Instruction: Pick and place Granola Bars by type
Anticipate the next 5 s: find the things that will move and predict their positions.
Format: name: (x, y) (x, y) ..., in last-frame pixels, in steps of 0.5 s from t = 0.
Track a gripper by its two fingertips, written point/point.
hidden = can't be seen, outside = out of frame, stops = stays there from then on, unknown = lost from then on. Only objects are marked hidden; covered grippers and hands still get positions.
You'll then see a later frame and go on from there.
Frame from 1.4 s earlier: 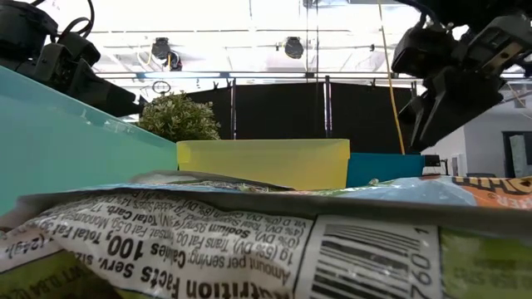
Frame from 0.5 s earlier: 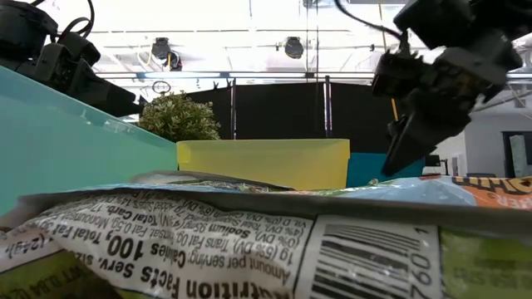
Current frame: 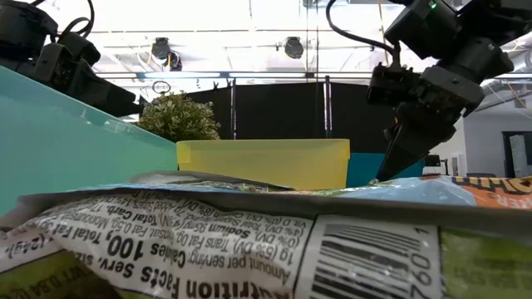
pink and green granola bar: (378, 191) (374, 191) (369, 190) (366, 189) (366, 184) (367, 179) (369, 171) (374, 157) (376, 138) (368, 118) (355, 112)
robot's right gripper: (383, 171)/(379, 178) (375, 179)/(370, 187) (374, 182)/(369, 189) (359, 183)/(356, 189) (360, 188)/(360, 189) (355, 173)/(355, 173) (370, 158)/(370, 158) (370, 127)/(370, 127) (376, 113)/(376, 113) (365, 88)/(365, 88) (355, 82)/(355, 82)

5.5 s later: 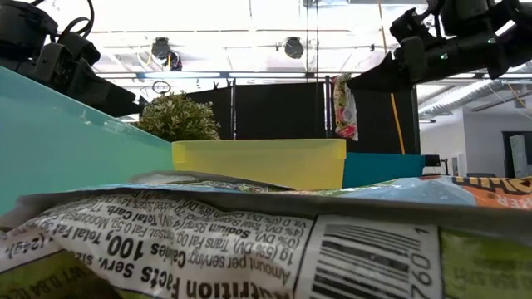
pink and green granola bar: (344, 108) (344, 110) (348, 118) (352, 125) (355, 133) (355, 147) (360, 155) (362, 158) hidden hidden hidden
robot's right gripper: (348, 83)/(348, 83) (349, 89)/(349, 89) (352, 99)/(352, 99) (352, 99)/(352, 99) (355, 109)/(355, 109) (355, 129)/(355, 129) (361, 138)/(361, 138) (363, 140)/(363, 140) (362, 140)/(363, 141) (355, 125)/(354, 129) (388, 103)/(378, 112)

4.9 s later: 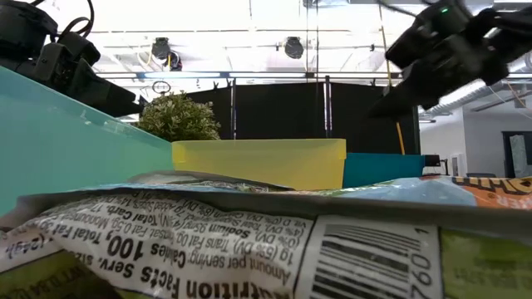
robot's right gripper: (375, 106)/(367, 113) (431, 101)/(417, 114) outside outside outside outside outside outside outside outside outside

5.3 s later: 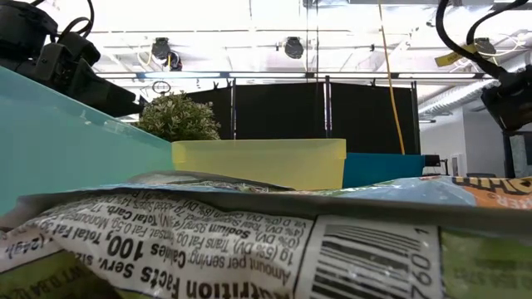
white wrapped granola bar: hidden hidden hidden hidden (460, 33) (356, 24) (315, 46) (313, 50) (313, 53) (313, 55) (311, 58)
robot's left gripper: (143, 110)/(135, 100) (143, 110)/(135, 100) (143, 110)/(135, 100) (143, 110)/(135, 100) (143, 110)/(135, 100) (143, 110)/(135, 100) (143, 110)/(135, 100) (147, 84)/(145, 76) (146, 85)/(150, 67) (164, 75)/(160, 49) (230, 53)/(232, 37)
robot's right gripper: outside outside outside outside (429, 36)/(429, 36) (330, 19)/(330, 19) (305, 48)/(305, 48) (305, 44)/(305, 44) (305, 47)/(305, 47) stops

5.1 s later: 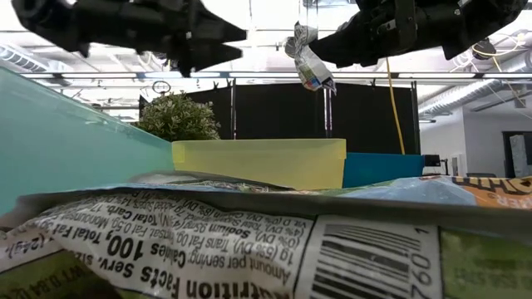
white wrapped granola bar: (311, 58) (311, 59) (311, 60) (310, 62) (310, 69) (308, 76) (307, 76) (296, 78) (278, 90) (258, 110) (237, 139)
robot's left gripper: (242, 51)/(246, 35) (280, 28)/(285, 4) (299, 37)/(307, 11) (298, 46)/(306, 23) (301, 35)/(302, 33) (301, 38)/(302, 37) (302, 36)/(302, 35) (298, 44)/(298, 43) (273, 51)/(273, 50) (260, 72)/(260, 71) (235, 106)/(235, 106)
robot's right gripper: (304, 50)/(304, 50) (304, 51)/(304, 51) (304, 50)/(304, 50) (304, 50)/(304, 50) (303, 54)/(303, 55) (310, 58)/(310, 59) (312, 58)/(309, 63) (325, 58)/(318, 69) (368, 52)/(358, 63) (393, 61)/(385, 71) (398, 56)/(388, 68)

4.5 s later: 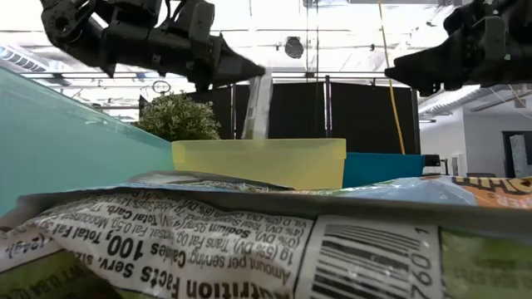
white wrapped granola bar: (258, 110) (237, 139) (224, 156) hidden hidden hidden hidden hidden hidden hidden hidden
robot's left gripper: (260, 72)/(260, 71) (235, 106)/(235, 106) (227, 123)/(232, 118) (225, 124)/(236, 114) (185, 114)/(191, 101) (167, 141)/(168, 135) (160, 145)/(163, 140) (148, 137)/(149, 128) (142, 117)/(132, 106) (141, 113)/(131, 102) (142, 110)/(132, 99)
robot's right gripper: (393, 61)/(385, 71) (398, 56)/(388, 68) (398, 58)/(388, 70) (398, 59)/(388, 70) (398, 65)/(388, 76) (398, 65)/(388, 77) (398, 65)/(388, 78) (398, 66)/(388, 78) (406, 81)/(393, 96) (455, 95)/(443, 111) (528, 168)/(515, 177)

